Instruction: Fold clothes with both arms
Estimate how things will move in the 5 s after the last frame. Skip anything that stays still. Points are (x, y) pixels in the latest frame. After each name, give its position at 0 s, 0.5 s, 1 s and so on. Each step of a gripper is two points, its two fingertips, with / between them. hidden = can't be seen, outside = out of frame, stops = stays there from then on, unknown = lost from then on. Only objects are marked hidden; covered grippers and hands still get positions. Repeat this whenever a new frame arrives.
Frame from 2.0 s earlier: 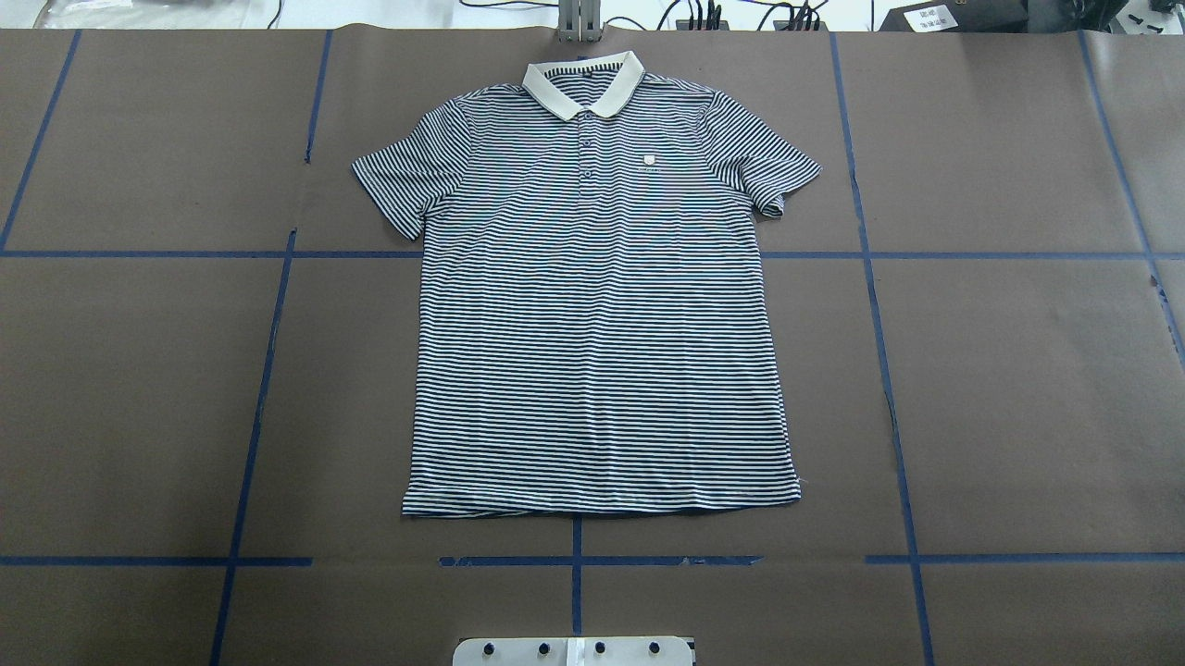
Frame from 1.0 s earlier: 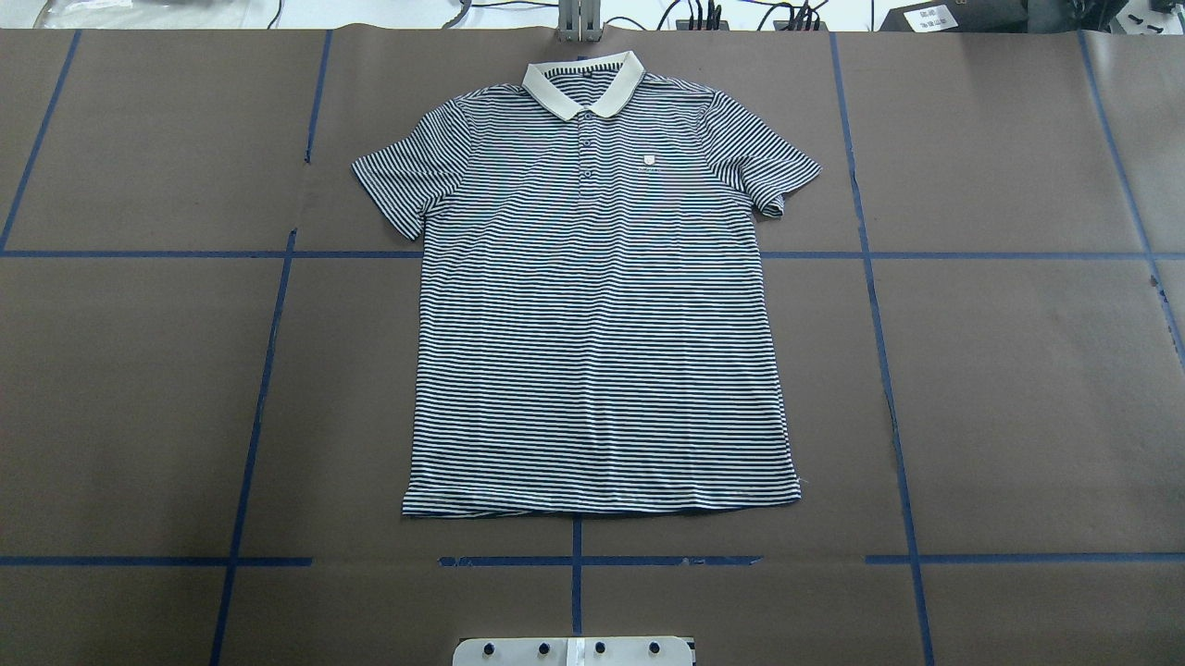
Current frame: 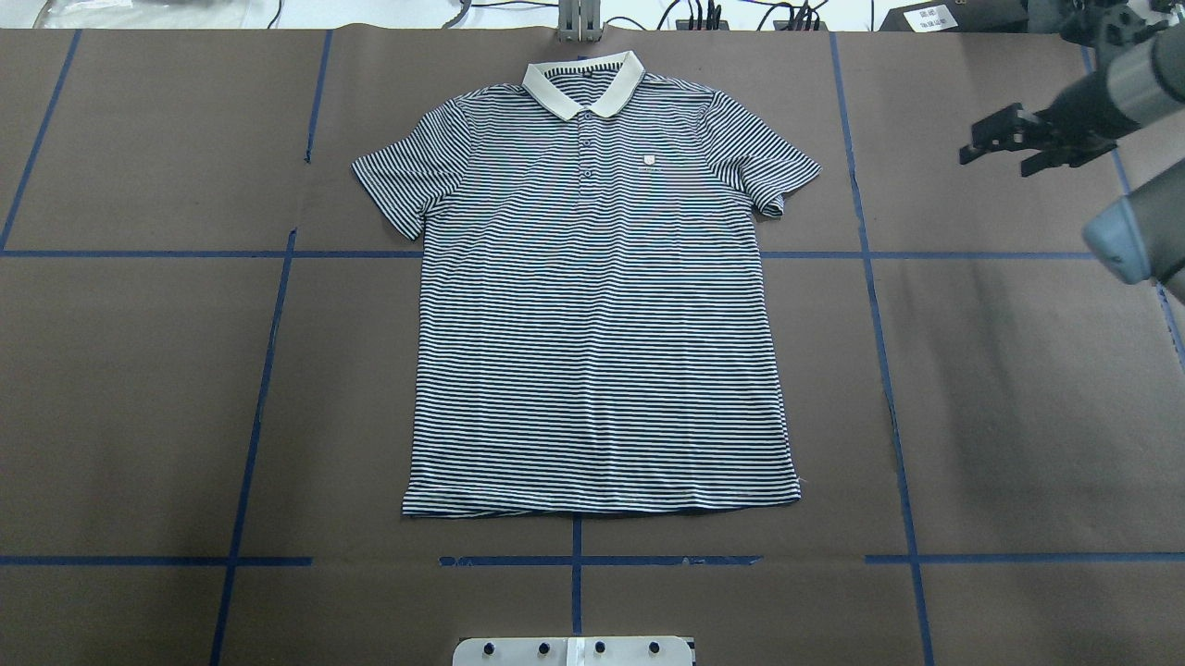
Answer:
robot's left gripper: outside outside outside outside outside outside outside outside outside/(55, 200) (218, 196)/(281, 192) (308, 166)/(367, 159)
robot's right gripper: (951, 157)/(1008, 169) (796, 145)/(848, 167) (784, 165)/(827, 182) (798, 167)/(833, 181) (812, 171)/(814, 172) (757, 154)/(757, 154) (684, 146)/(684, 146) (680, 131)/(680, 131) (655, 120)/(682, 129) (673, 122)/(732, 146) (726, 153)/(786, 178)

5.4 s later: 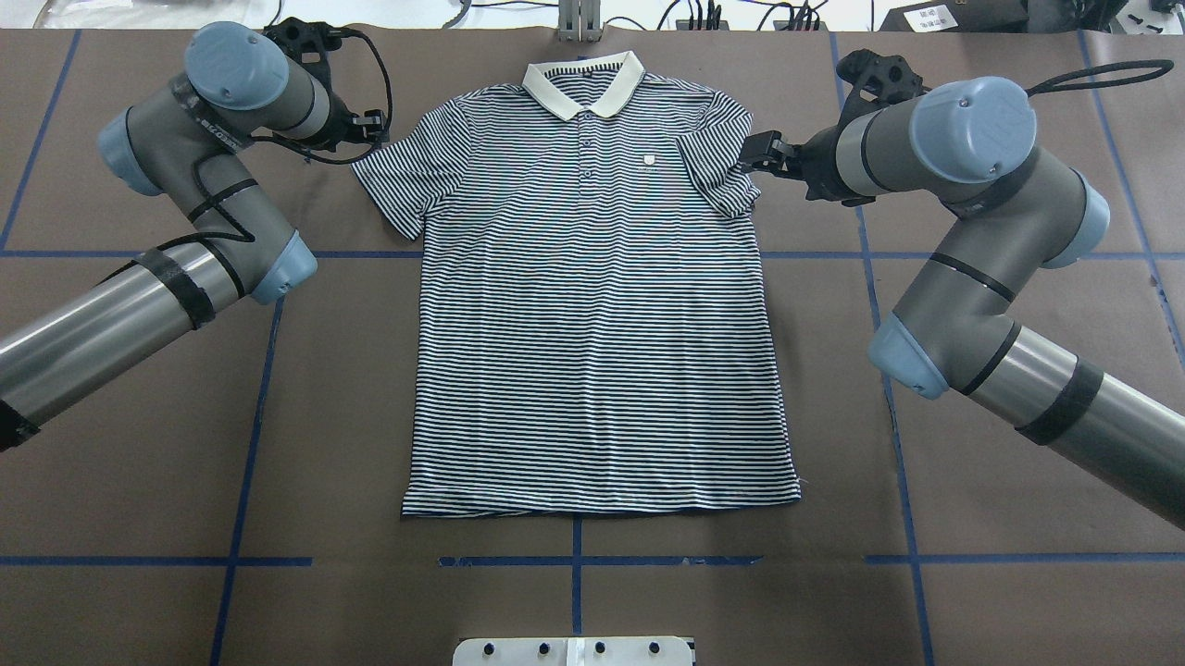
robot's left gripper: (335, 150)/(380, 146) (349, 163)/(381, 161) (357, 168)/(379, 167) (396, 147)/(397, 147) (455, 156)/(456, 156) (493, 161)/(494, 161) (504, 151)/(505, 151) (496, 173)/(537, 161) (514, 213)/(561, 199) (472, 297)/(519, 285) (467, 317)/(514, 307)
robot's right gripper: (746, 166)/(805, 191) (751, 169)/(811, 194) (752, 171)/(811, 195) (750, 174)/(809, 198) (746, 180)/(805, 204) (745, 186)/(804, 208) (745, 187)/(804, 209) (735, 201)/(793, 225) (721, 298)/(779, 332) (737, 432)/(790, 465) (760, 451)/(807, 481)

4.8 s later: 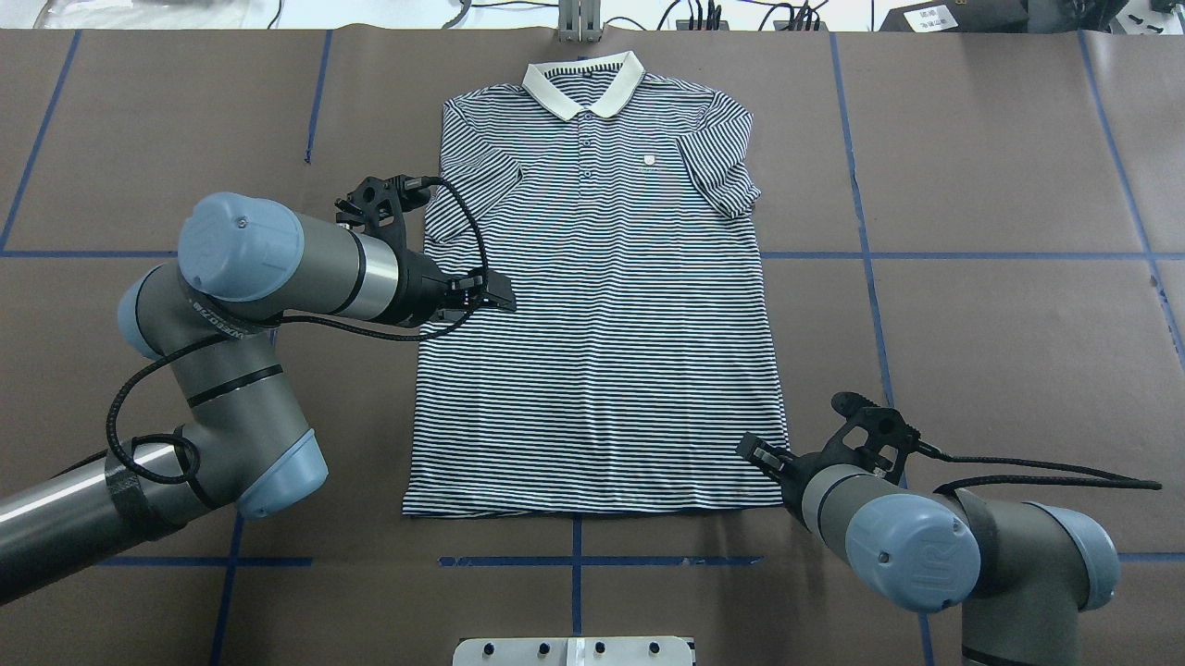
robot's left gripper: (467, 312)/(514, 301) (467, 319)/(514, 308) (467, 320)/(514, 309) (467, 320)/(514, 309) (469, 319)/(516, 309) (469, 319)/(517, 308) (475, 320)/(522, 304) (444, 420)/(492, 402) (381, 491)/(430, 475) (389, 507)/(431, 495) (407, 504)/(423, 499)
robot's right gripper: (752, 447)/(801, 477) (762, 453)/(809, 484) (769, 463)/(809, 489) (774, 471)/(814, 496) (779, 478)/(809, 498) (785, 493)/(786, 494) stops

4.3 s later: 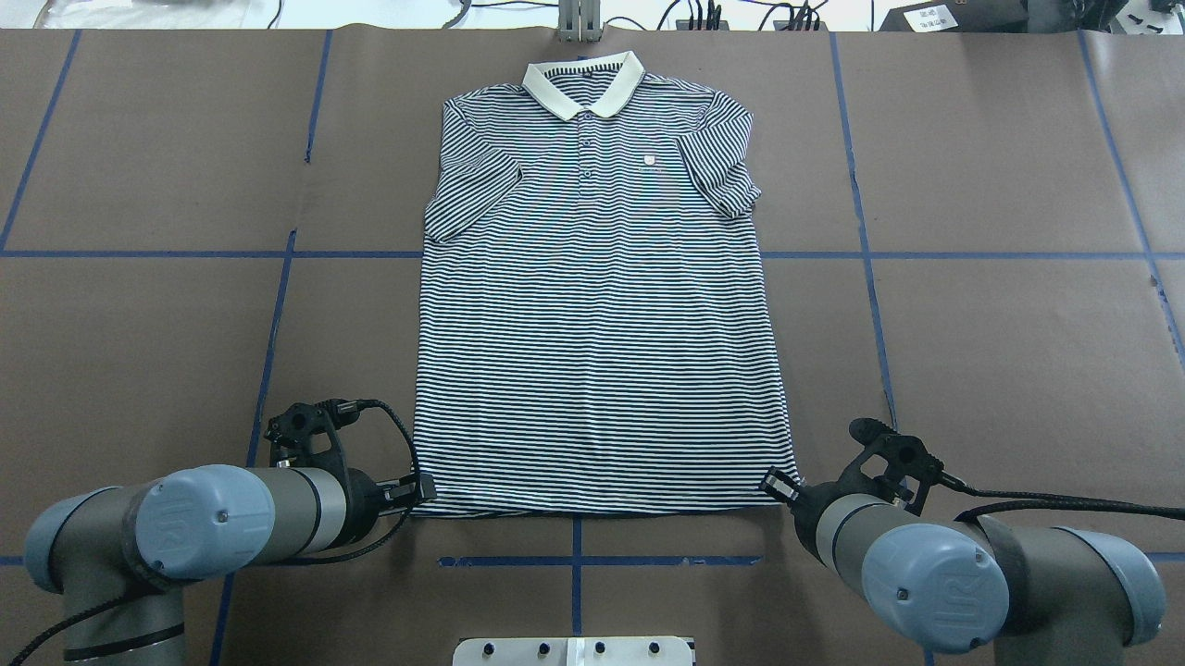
striped polo shirt: (598, 302) (598, 302) (598, 302) (598, 302) (598, 302) (598, 302) (598, 302) (598, 302) (598, 302) (603, 331) (610, 385)
robot's left gripper: (385, 505)/(431, 491) (400, 506)/(425, 499) (422, 500)/(423, 500) (420, 498)/(420, 498) (410, 503)/(424, 499) (406, 502)/(425, 497) (401, 499)/(423, 492) (407, 498)/(423, 493) (419, 495)/(419, 495) (414, 506)/(415, 506) (411, 597)/(412, 597)
robot's right gripper: (790, 493)/(791, 493) (790, 493)/(791, 493) (790, 493)/(791, 494) (789, 495)/(790, 495) (789, 495)/(790, 496) (789, 496)/(790, 496) (789, 496)/(790, 497) (789, 497)/(790, 498) (789, 498)/(790, 499) (787, 538)/(789, 539) (811, 592)/(812, 593)

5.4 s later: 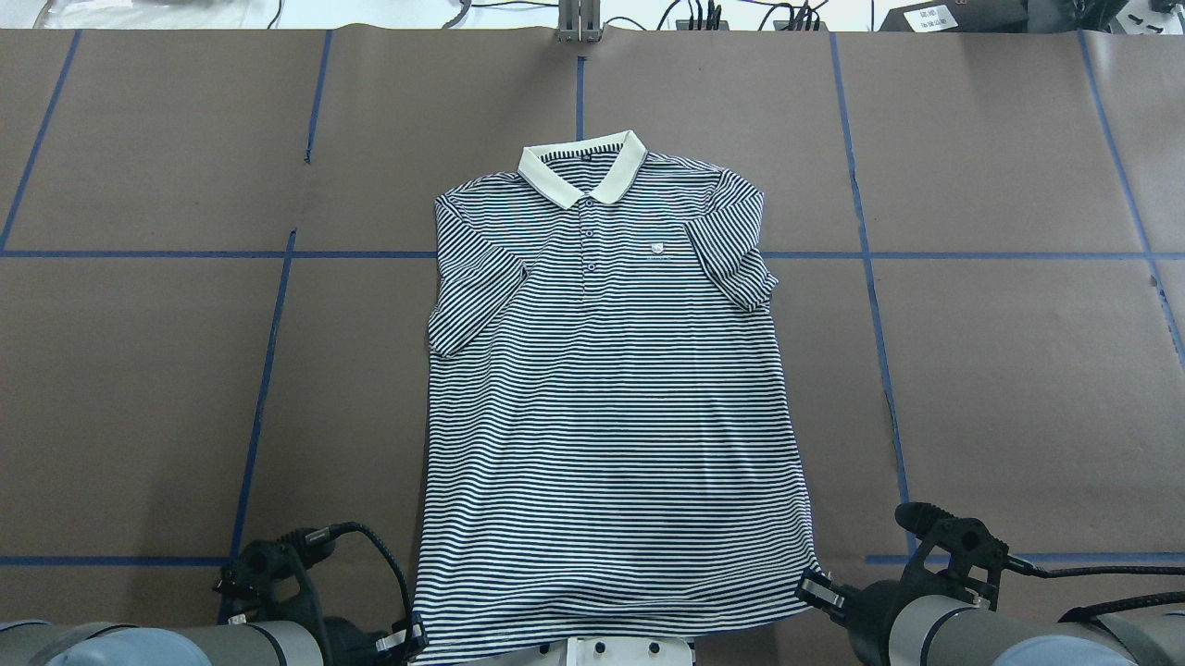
striped polo shirt: (607, 405) (607, 347) (600, 299) (598, 278) stops
robot's left gripper: (412, 647)/(412, 646) (434, 449)/(434, 449) (407, 285)/(408, 285) (413, 210)/(414, 210) (419, 191)/(420, 190) (422, 191)/(423, 191) (427, 193)/(433, 191) (437, 200)/(457, 189) stops
robot's right gripper: (817, 591)/(818, 591) (776, 455)/(778, 456) (758, 276)/(759, 277) (756, 181)/(757, 182) (754, 169)/(755, 169) (753, 173)/(754, 173) (753, 173)/(754, 174) (747, 170)/(761, 177) (741, 200)/(764, 211) (758, 295)/(787, 310) (764, 328)/(795, 343)

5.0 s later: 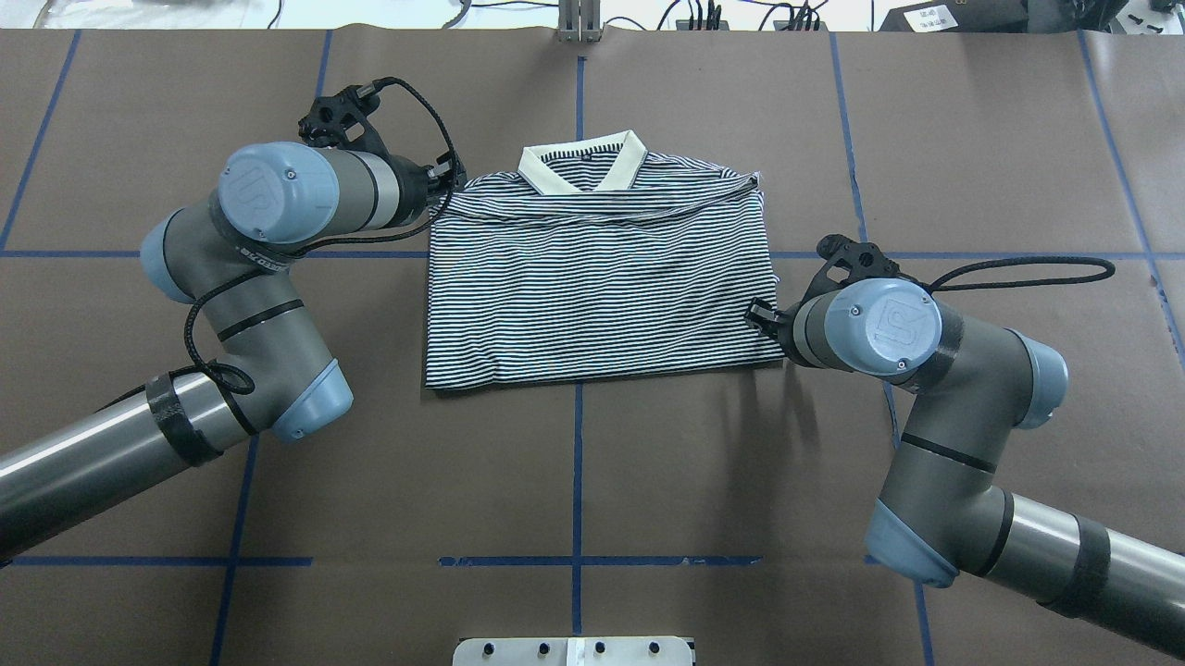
striped polo shirt: (600, 272) (600, 272) (602, 276) (643, 336) (685, 455) (693, 493) stops
robot's left gripper: (438, 198)/(460, 184) (438, 197)/(460, 184) (437, 198)/(459, 184) (443, 194)/(465, 180) (460, 235)/(483, 220) (488, 322)/(516, 302) (464, 438)/(503, 415) (449, 463)/(491, 440) (449, 465)/(486, 446) (466, 469)/(482, 461) (471, 442)/(472, 442)
robot's right gripper: (764, 328)/(795, 344) (763, 337)/(791, 351) (771, 354)/(772, 355) (806, 466)/(807, 467) (798, 657)/(799, 658) outside (780, 483)/(847, 526) (788, 437)/(851, 480) stops

